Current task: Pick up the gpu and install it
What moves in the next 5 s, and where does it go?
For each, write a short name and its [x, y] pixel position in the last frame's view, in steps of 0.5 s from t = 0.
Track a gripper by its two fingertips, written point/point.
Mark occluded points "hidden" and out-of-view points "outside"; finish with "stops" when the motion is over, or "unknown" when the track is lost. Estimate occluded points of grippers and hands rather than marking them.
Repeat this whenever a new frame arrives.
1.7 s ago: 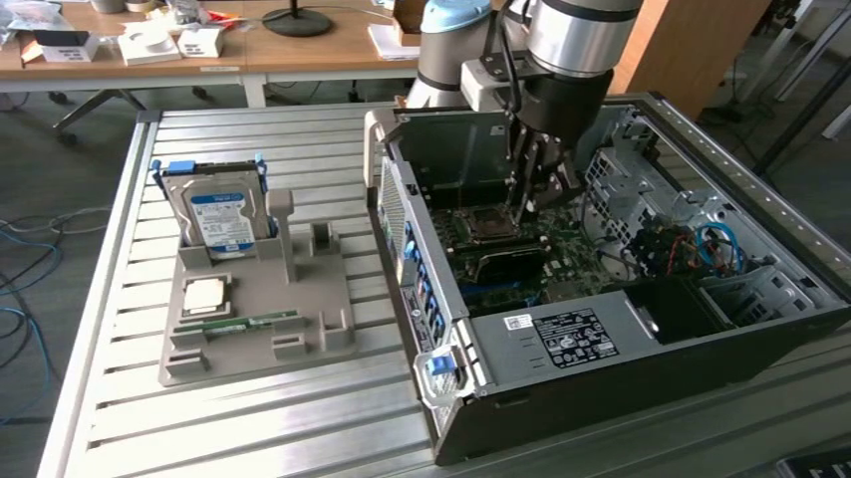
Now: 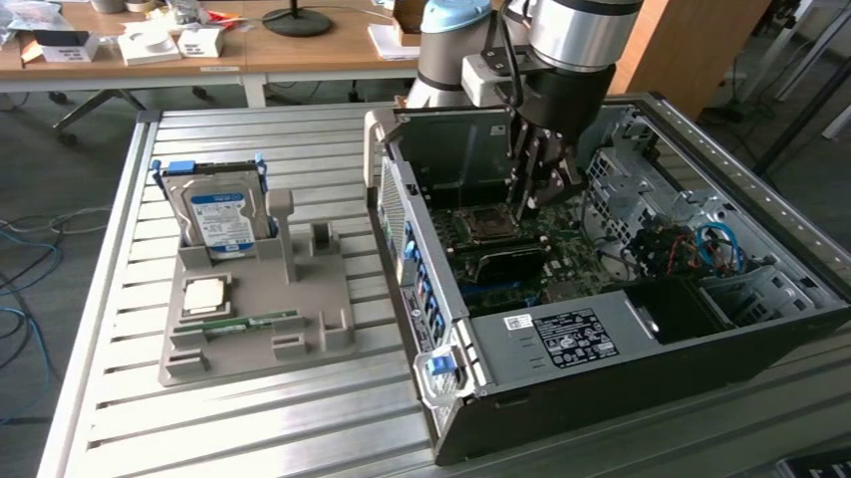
gripper: [520, 201]/[528, 216] [520, 201]/[528, 215] [520, 201]/[528, 215] [520, 201]/[528, 215] [522, 205]/[526, 211] [524, 208]/[524, 208] [524, 208]/[524, 208] [525, 208]/[525, 208] [516, 207]/[516, 207] stops

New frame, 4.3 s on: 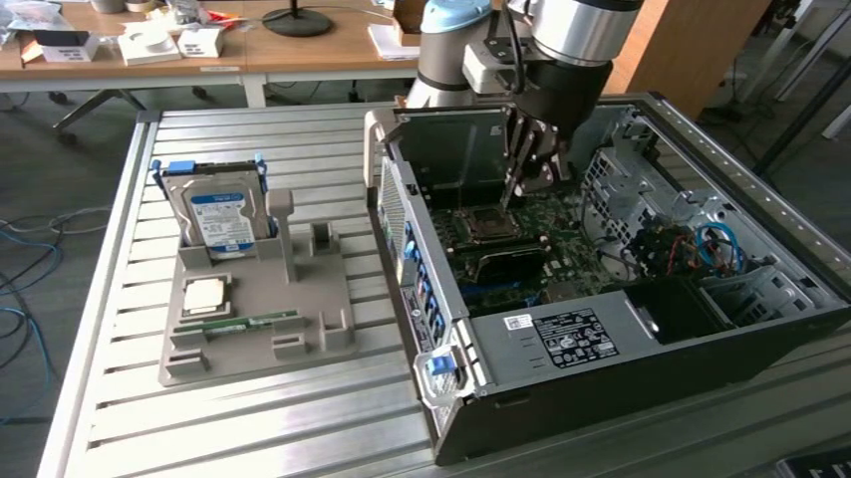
gripper: [514, 203]/[514, 204] [514, 203]/[514, 204] [513, 206]/[513, 206] [511, 211]/[511, 211] [512, 211]/[513, 211] [512, 214]/[512, 214] [510, 219]/[510, 219] stops

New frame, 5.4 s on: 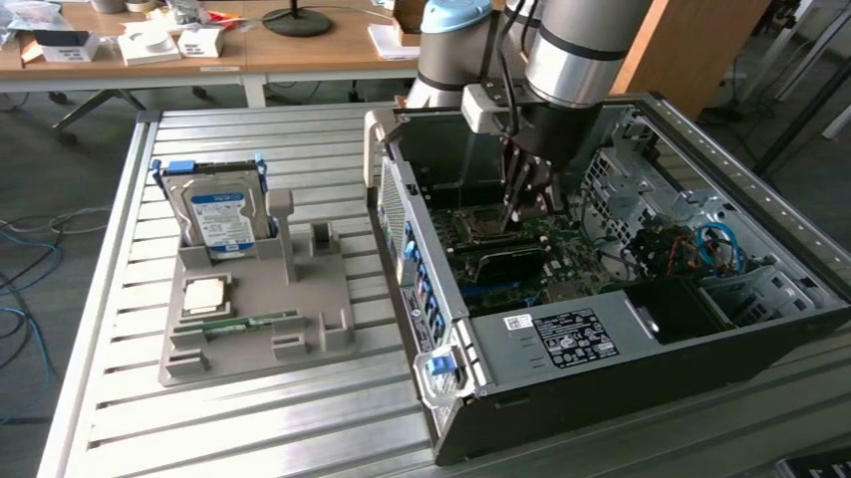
gripper: [512, 226]/[512, 227] [510, 231]/[510, 231] [510, 232]/[510, 232] [508, 234]/[508, 235] [506, 238]/[507, 238] [504, 239]/[504, 239] [499, 240]/[499, 240] stops

